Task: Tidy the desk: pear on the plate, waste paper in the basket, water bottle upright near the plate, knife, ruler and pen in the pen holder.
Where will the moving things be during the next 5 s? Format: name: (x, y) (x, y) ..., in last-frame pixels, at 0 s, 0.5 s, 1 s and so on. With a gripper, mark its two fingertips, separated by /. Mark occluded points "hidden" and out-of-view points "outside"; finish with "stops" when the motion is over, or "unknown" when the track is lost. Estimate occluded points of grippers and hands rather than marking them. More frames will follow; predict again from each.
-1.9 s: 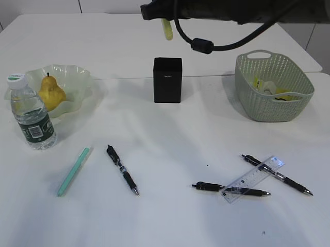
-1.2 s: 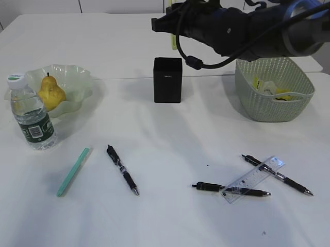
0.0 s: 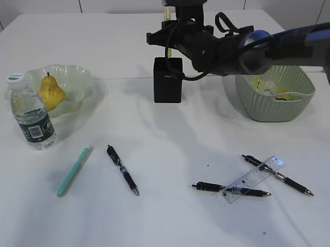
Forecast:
yellow pen-shaped knife: (168, 31) (173, 36) (170, 37) (168, 43) (166, 59) (164, 74) stops
robot's right gripper: (167, 28)/(173, 28) (172, 34)/(179, 33) (167, 33)/(173, 32) (165, 40)/(171, 39) (165, 44)/(172, 43) (162, 48)/(172, 47) (164, 42)/(174, 41) (169, 50)/(178, 46) (189, 68)/(198, 64) (212, 71)/(224, 68) (225, 73)/(238, 70)

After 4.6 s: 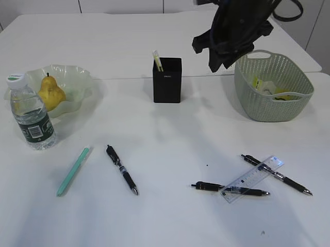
robot's left gripper: outside outside outside outside/(2, 137) (13, 130)/(34, 131) (44, 127)/(63, 133) (72, 130)/(88, 137) (74, 144)/(89, 151) (74, 153)/(88, 161) stops
robot's right gripper: (213, 69)/(224, 66) (229, 71)/(242, 68) (256, 83)/(270, 78) (278, 76)/(293, 72) (281, 78)/(297, 73) (282, 78)/(298, 73) (285, 85)/(300, 79) (287, 90)/(302, 84) stops

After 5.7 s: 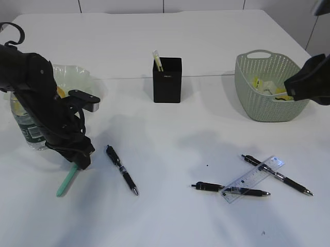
teal pen-shaped knife: (73, 171) (71, 170) (70, 168) (70, 167) (70, 167) (70, 167) (70, 167) (70, 167) (71, 166) (73, 163) (85, 147)
robot's left gripper: (76, 158)/(86, 164) (76, 159)/(81, 162) (79, 159)/(80, 159) (79, 158)/(80, 159) (79, 158)/(81, 159) (78, 157)/(81, 159) (78, 156)/(82, 159) (78, 157)/(83, 161) (79, 158)/(82, 160) (81, 158)/(84, 159) (92, 142)/(94, 143)
robot's right gripper: (289, 90)/(304, 84) (290, 89)/(305, 83) (294, 85)/(309, 79) (294, 86)/(309, 80) (294, 86)/(310, 80) (294, 86)/(310, 80) (294, 86)/(310, 80) stops

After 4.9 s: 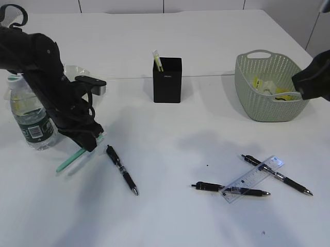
teal pen-shaped knife: (80, 153) (105, 117) (127, 82) (132, 60) (133, 43) (140, 28) (147, 25) (154, 29) (160, 32) (161, 35) (161, 39)
robot's left gripper: (89, 144)/(92, 145) (109, 122)/(112, 122) (131, 69)/(134, 70) (137, 53)/(140, 54) (135, 28)/(137, 29) (148, 18)/(150, 18) (145, 8)/(148, 8) (158, 28)/(161, 28) (166, 29)/(169, 30) (162, 30)/(164, 30) (164, 31)/(167, 31)
robot's right gripper: (296, 85)/(312, 79) (296, 85)/(312, 78) (296, 85)/(312, 78) (296, 85)/(312, 78) (296, 85)/(312, 78) (296, 84)/(312, 78) (301, 83)/(316, 75) (301, 82)/(316, 75) (299, 77)/(314, 70) (298, 76)/(313, 68) (297, 75)/(313, 67)

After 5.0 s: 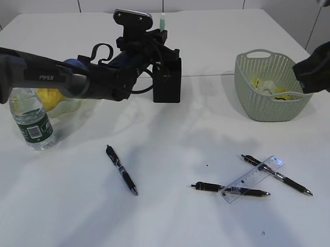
teal pen-shaped knife: (161, 39) (161, 44) (157, 50) (158, 51) (158, 51) (159, 51) (160, 51) (160, 54) (161, 62) (163, 66) (165, 71)
robot's left gripper: (164, 31)/(167, 31) (163, 37)/(166, 38) (160, 43)/(163, 43) (163, 44)/(165, 44) (163, 44)/(165, 44) (164, 44)/(166, 45) (164, 44)/(167, 45) (164, 44)/(167, 45) (164, 52)/(166, 53) stops
robot's right gripper: (297, 75)/(313, 67) (297, 74)/(313, 67) (295, 70)/(311, 63) (294, 67)/(310, 59) (294, 67)/(309, 59) (294, 67)/(309, 59) (292, 67)/(308, 60) (291, 66)/(307, 59) (291, 65)/(307, 58) (291, 64)/(306, 57) (290, 62)/(306, 55)

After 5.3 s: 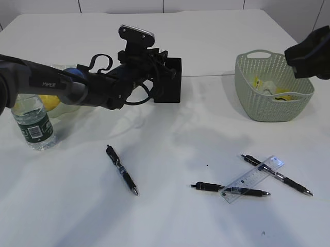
robot's left gripper: (162, 51)/(168, 53) (161, 52)/(169, 54) (158, 51)/(166, 53) (148, 31)/(157, 33) (129, 27)/(139, 30) (96, 13)/(107, 17) outside (9, 6)/(23, 8) (6, 49)/(20, 50) outside/(8, 92) outside
robot's right gripper: (289, 59)/(304, 52) (289, 59)/(304, 52) (289, 59)/(304, 52) (289, 59)/(304, 52) (291, 65)/(306, 58) (291, 72)/(307, 65) (298, 93)/(313, 86) (303, 105)/(318, 99) (307, 107)/(323, 101) (312, 119)/(327, 113) (295, 142)/(311, 140)

